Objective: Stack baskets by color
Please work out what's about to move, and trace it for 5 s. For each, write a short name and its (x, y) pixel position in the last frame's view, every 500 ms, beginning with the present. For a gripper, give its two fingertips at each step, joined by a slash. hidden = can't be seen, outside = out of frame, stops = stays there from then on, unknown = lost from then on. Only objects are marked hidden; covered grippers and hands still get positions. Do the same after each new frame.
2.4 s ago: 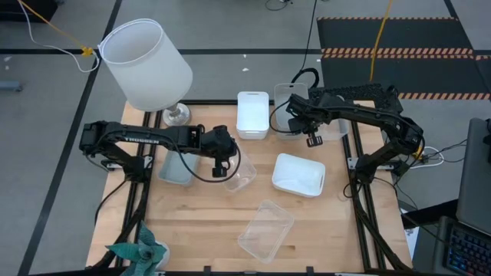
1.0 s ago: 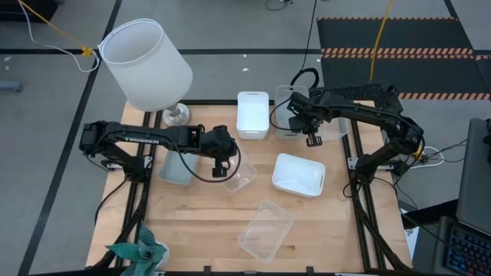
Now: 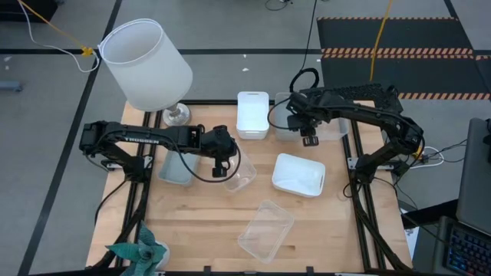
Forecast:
robot's left gripper: (234, 154)/(234, 155) (234, 154)/(234, 155) (234, 154)/(234, 155) (236, 154)/(236, 154) (237, 154)/(237, 155) (237, 156)/(237, 157) (237, 168)/(237, 170) (236, 182)/(236, 194) (233, 184)/(233, 196) (230, 188)/(231, 194) (232, 184)/(233, 193)
robot's right gripper: (302, 131)/(301, 125) (298, 136)/(297, 130) (297, 141)/(296, 141) (298, 137)/(298, 137) (297, 134)/(297, 134) (295, 133)/(295, 133) (294, 139)/(294, 139) (288, 174)/(288, 174) (287, 189)/(287, 189) (285, 190)/(285, 190) (286, 194)/(286, 194)

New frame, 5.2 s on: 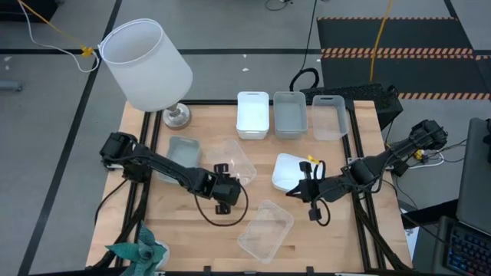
clear plastic basket: (232, 165) (230, 161) (234, 160) (236, 157) (239, 159) (240, 159) (240, 159) (241, 160) (243, 161) (245, 158) (248, 156)
robot's left gripper: (232, 183)/(232, 193) (232, 188)/(232, 189) (236, 188)/(236, 189) (235, 187)/(235, 187) (237, 186)/(237, 186) (238, 186)/(237, 186) (239, 186)/(238, 186) (238, 187)/(238, 187) (240, 190)/(239, 191) (243, 181)/(242, 188) (239, 179)/(241, 195)
robot's right gripper: (286, 194)/(286, 194) (280, 194)/(280, 194) (260, 196)/(260, 192) (261, 190)/(261, 181) (262, 188)/(261, 179) (259, 186)/(258, 178) (259, 182)/(258, 173) (262, 180)/(260, 174) (261, 182)/(261, 180) stops

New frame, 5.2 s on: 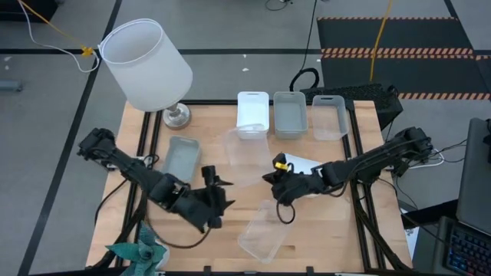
clear plastic basket: (249, 155) (270, 145) (291, 133) (310, 110) (322, 99) (331, 101) (332, 105) (332, 105) (332, 106) (330, 110) (330, 114)
robot's left gripper: (234, 184)/(236, 200) (228, 184)/(229, 198) (229, 181)/(230, 194) (227, 191)/(228, 204) stops
robot's right gripper: (263, 176)/(263, 176) (291, 164)/(291, 164) (304, 159)/(304, 159) (318, 135)/(318, 135) (332, 123)/(332, 123) (338, 124)/(338, 124) (339, 127)/(339, 126) (342, 126)/(341, 126) (343, 125)/(343, 125) (340, 128)/(340, 128) (339, 131)/(339, 129)

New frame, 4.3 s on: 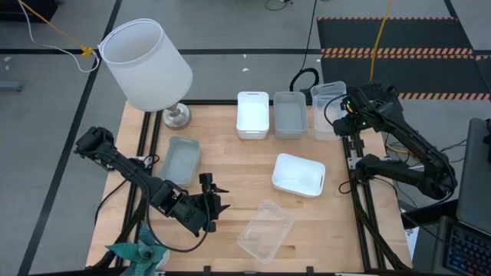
clear plastic basket: (331, 108) (330, 112) (330, 114) (329, 111) (330, 109) (329, 110) (328, 117) stops
robot's right gripper: (341, 127)/(341, 127) (339, 129)/(339, 129) (339, 131)/(339, 128) (340, 128)/(340, 128) (339, 129)/(339, 129) (338, 130)/(338, 130) (338, 130)/(338, 127) (338, 128)/(339, 123) (331, 139)/(331, 139) (333, 140)/(333, 140) (336, 133)/(336, 133)

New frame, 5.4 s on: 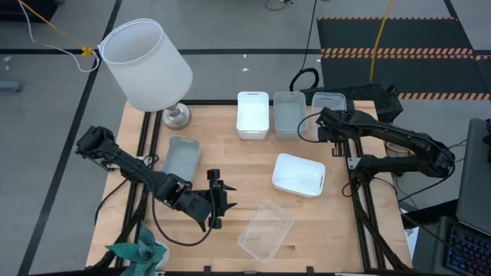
white plastic basket: (298, 175) (298, 175) (298, 175) (298, 175) (298, 175) (302, 172) (295, 170) (277, 157) (268, 154) (263, 157) (258, 159)
robot's left gripper: (237, 190)/(237, 203) (237, 190)/(238, 203) (237, 199)/(237, 212) (239, 199)/(239, 211) (239, 197)/(239, 210) (239, 197)/(239, 210) (243, 193)/(244, 206) (255, 181)/(256, 195) (259, 165)/(261, 186) (267, 173)/(266, 189) (263, 181)/(261, 190)
robot's right gripper: (334, 134)/(334, 134) (317, 143)/(317, 143) (316, 181)/(316, 181) (324, 192)/(321, 188) (321, 193)/(319, 190) (317, 194)/(317, 193) (303, 196)/(303, 196) (283, 187)/(283, 187) (274, 177)/(274, 177) (271, 186)/(271, 186) (267, 188)/(267, 187)

